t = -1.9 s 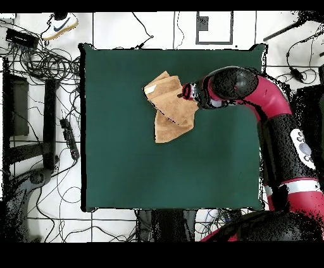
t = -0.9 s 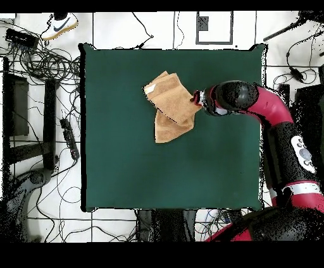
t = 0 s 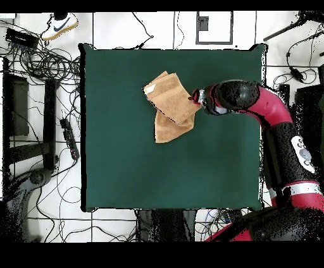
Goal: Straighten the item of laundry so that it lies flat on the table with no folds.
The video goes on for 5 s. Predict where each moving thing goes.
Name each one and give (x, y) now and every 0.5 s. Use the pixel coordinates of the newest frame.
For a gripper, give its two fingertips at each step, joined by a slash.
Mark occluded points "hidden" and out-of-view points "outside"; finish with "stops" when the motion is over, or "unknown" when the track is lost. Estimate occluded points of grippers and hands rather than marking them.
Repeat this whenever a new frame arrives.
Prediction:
gripper: (193, 98)/(201, 99) (194, 95)/(203, 97) (194, 93)/(203, 95) (191, 92)/(200, 93) (187, 89)/(196, 90) (184, 88)/(193, 89) (179, 95)/(188, 96) (179, 95)/(187, 97) (180, 95)/(188, 96) (187, 95)/(195, 96) (190, 96)/(198, 97)

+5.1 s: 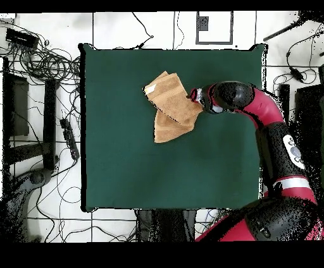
tan towel: (172, 106) (172, 107) (172, 107) (171, 107) (171, 107) (170, 107) (170, 107) (173, 105) (183, 102) (194, 96) (200, 92)
gripper: (190, 97)/(198, 99) (188, 98)/(195, 100) (183, 99)/(190, 101) (180, 100)/(188, 101) (181, 99)/(188, 100) (182, 99)/(182, 99) (181, 98)/(181, 98) (193, 99)/(193, 99) (221, 93)/(221, 93) (238, 85)/(238, 85) (243, 78)/(243, 78)

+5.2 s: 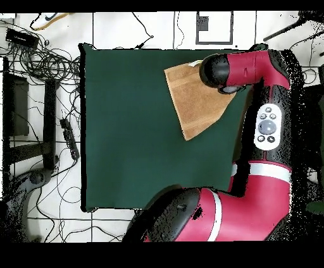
tan towel: (201, 92) (210, 89) (223, 86) stops
gripper: (243, 76)/(243, 76) (260, 72)/(261, 72) (280, 73)/(292, 74) (281, 67)/(293, 69) (273, 69)/(286, 69) (257, 60)/(271, 59) (252, 51)/(267, 51) (253, 49)/(268, 48) (247, 49)/(261, 52) (249, 50)/(261, 54) (270, 49)/(283, 54)

